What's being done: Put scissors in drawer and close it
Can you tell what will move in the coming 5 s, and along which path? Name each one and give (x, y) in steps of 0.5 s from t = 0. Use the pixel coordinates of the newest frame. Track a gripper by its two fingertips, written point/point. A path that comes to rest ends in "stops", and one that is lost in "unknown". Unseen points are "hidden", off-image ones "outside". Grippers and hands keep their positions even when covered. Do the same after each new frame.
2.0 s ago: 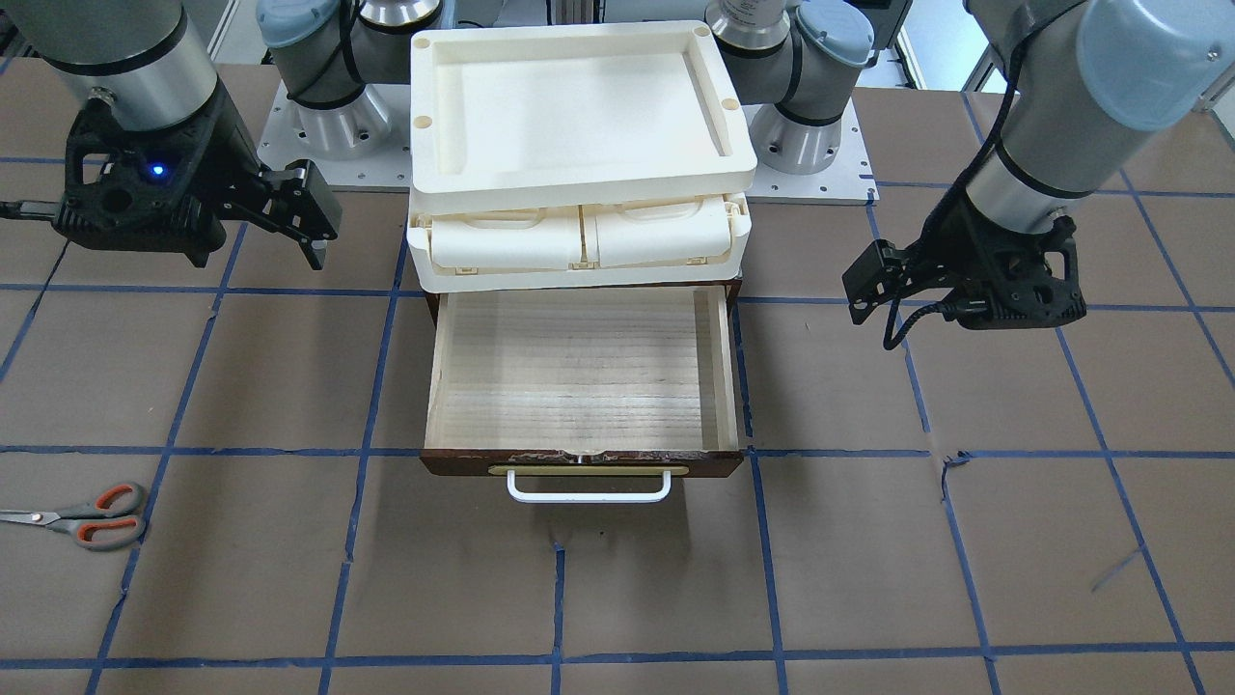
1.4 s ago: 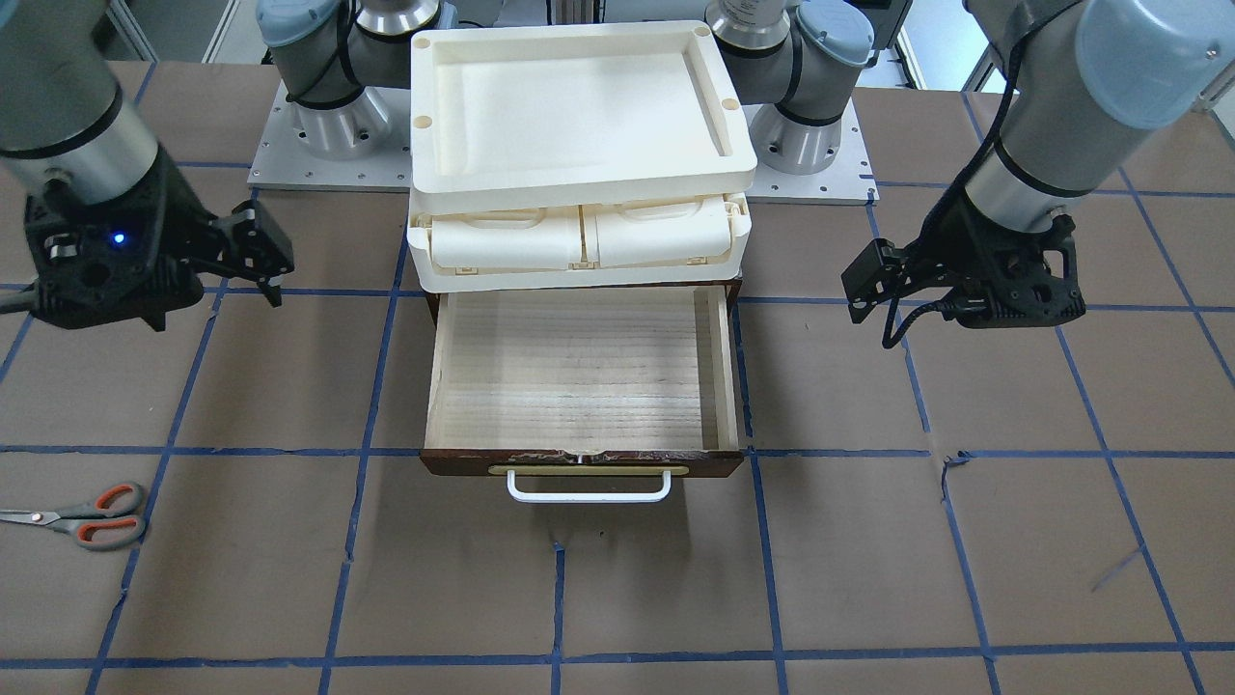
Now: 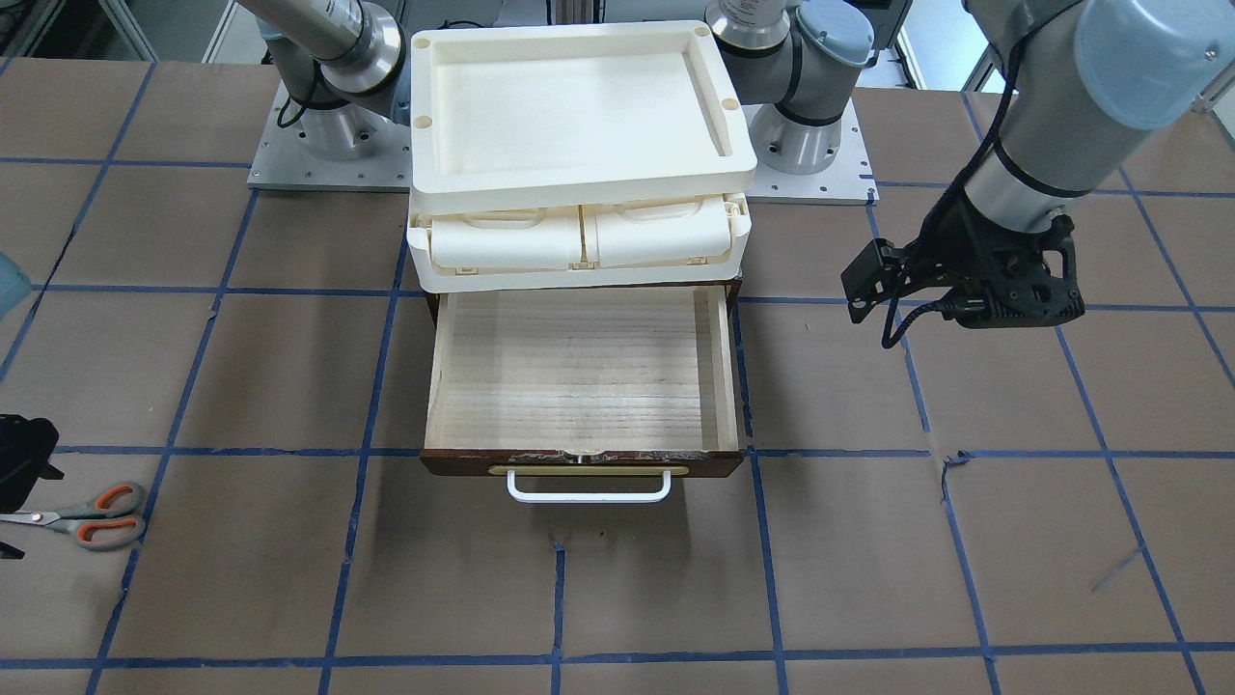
orange and grey scissors: (73, 517) (73, 517) (73, 517) (73, 517) (59, 520) (68, 514) (123, 492) (357, 431) (502, 402) (579, 395) (598, 397)
robot's left gripper: (938, 313)/(856, 316) (939, 313)/(856, 317) (920, 310)/(836, 311) (912, 308)/(829, 309) (910, 307)/(827, 308) (909, 305)/(826, 306) (904, 302)/(822, 302) (905, 302)/(822, 301) (922, 283)/(838, 283) (920, 266)/(836, 269) (913, 268)/(831, 271)
robot's right gripper: (54, 484)/(16, 558) (72, 494)/(44, 561) (75, 495)/(51, 558) (72, 498)/(52, 551) (61, 516)/(51, 539) (22, 517)/(8, 542) (99, 490)/(84, 518) (334, 426)/(323, 453) (505, 377)/(497, 401) (571, 382)/(566, 404) (587, 386)/(583, 408)

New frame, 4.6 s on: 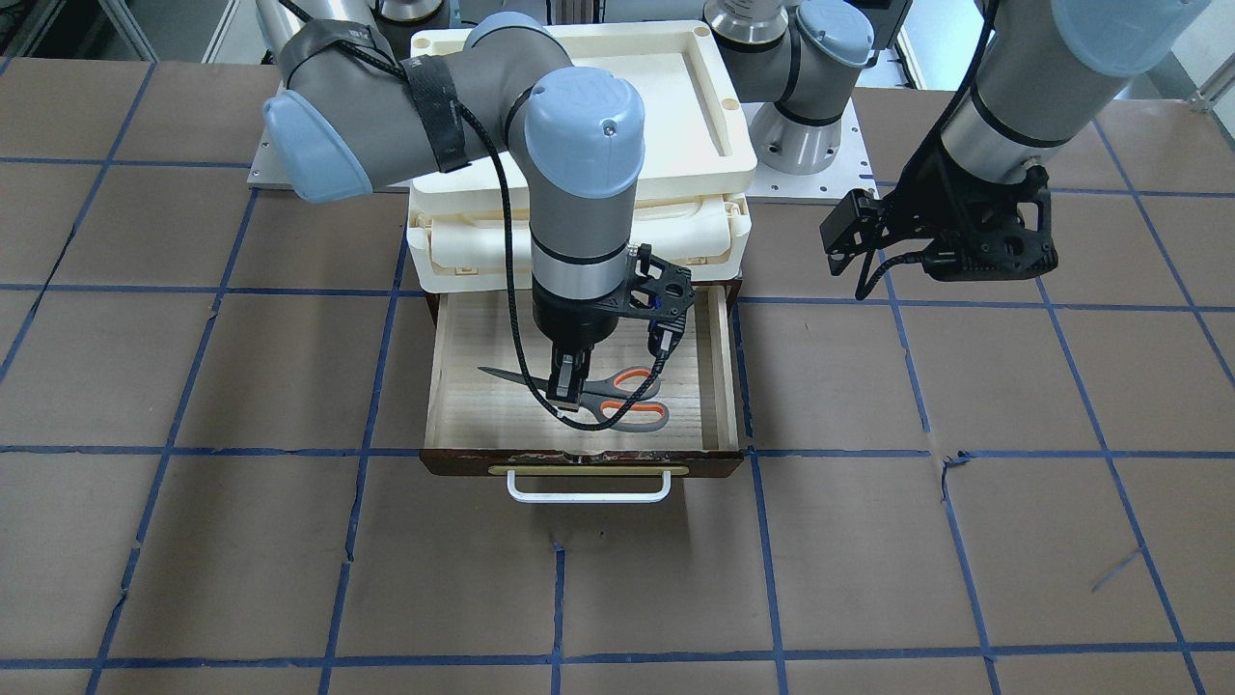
orange and grey scissors: (590, 394) (599, 397) (607, 401) stops
robot's left gripper: (919, 266)/(835, 269) (913, 269)/(830, 272) (919, 273)/(837, 277) (926, 276)/(844, 281) (955, 276)/(876, 285) (958, 281)/(879, 287) (975, 309)/(894, 315) (962, 419)/(882, 420) (910, 520)/(839, 518) (838, 530)/(770, 526) (807, 516)/(742, 512)
robot's right gripper: (575, 383)/(570, 405) (589, 387)/(585, 409) (595, 390)/(591, 412) (602, 389)/(599, 411) (603, 377)/(598, 421) (549, 362)/(521, 434) (388, 341)/(304, 403) (322, 275)/(208, 297) (284, 218)/(174, 221) (322, 219)/(212, 221) (324, 226)/(218, 227)

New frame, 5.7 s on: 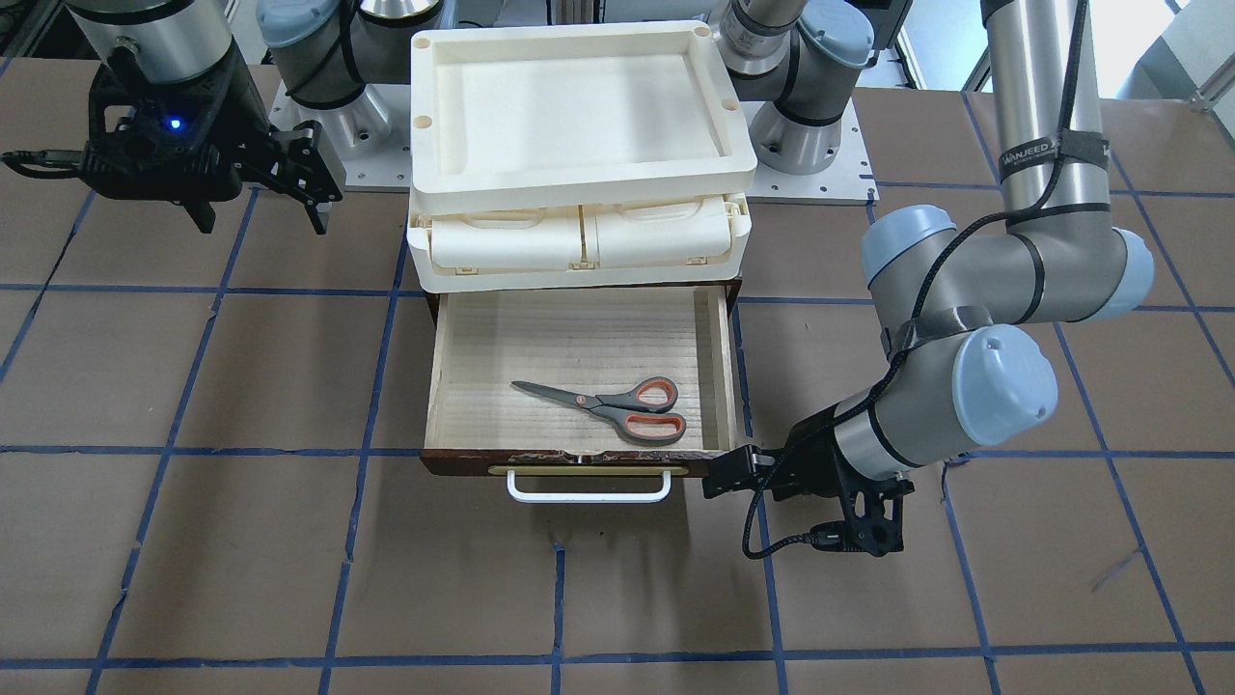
orange and grey scissors: (612, 407) (616, 386) (619, 365) (617, 340) (615, 315) (614, 293) hidden hidden hidden hidden hidden
wooden drawer with white handle: (583, 386) (586, 371) (589, 355) (588, 334) (587, 313) (586, 294) (585, 288) (585, 282) stops
robot's left gripper: (772, 490)/(709, 488) (765, 454)/(704, 458) (761, 407)/(701, 418) (756, 374)/(697, 388) (753, 338)/(695, 353) (749, 309)/(692, 329) (746, 290)/(688, 312) (737, 281)/(680, 309) (735, 278)/(678, 308) (734, 273)/(677, 302) (737, 290)/(680, 318)

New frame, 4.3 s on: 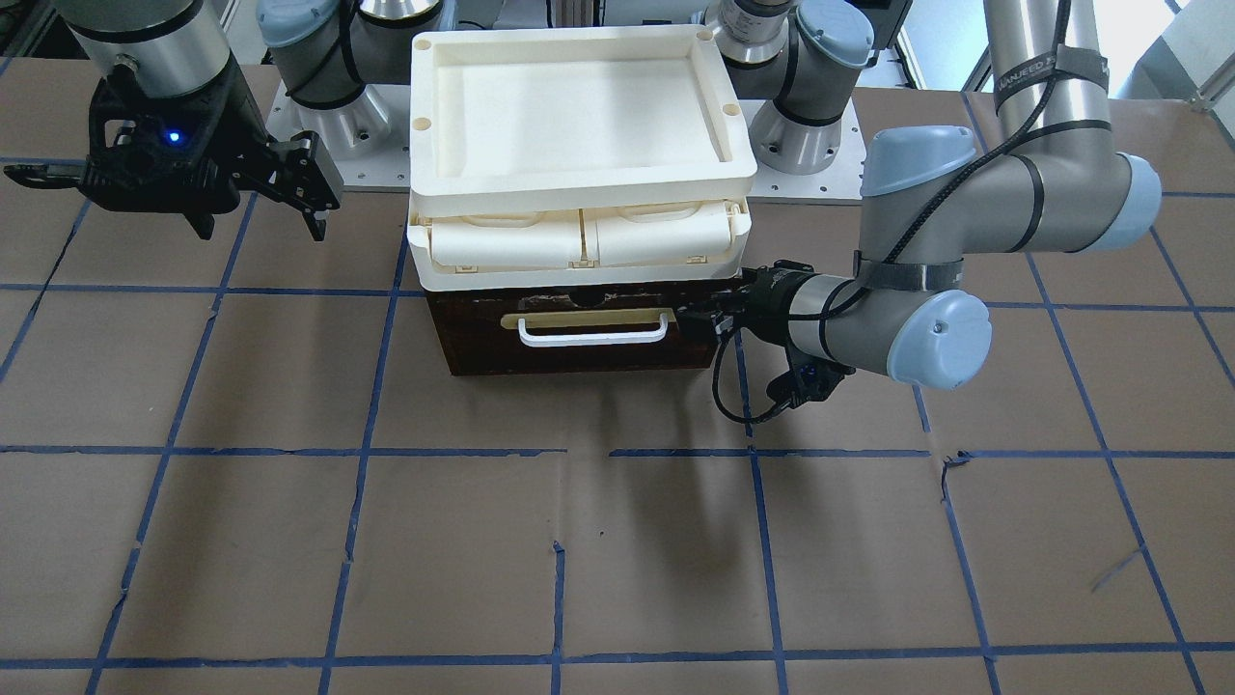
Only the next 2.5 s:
robot's left gripper: (735, 276)/(678, 305) (734, 273)/(677, 302) (754, 348)/(695, 371) (871, 376)/(794, 382) (927, 312)/(845, 317) (889, 303)/(809, 303)

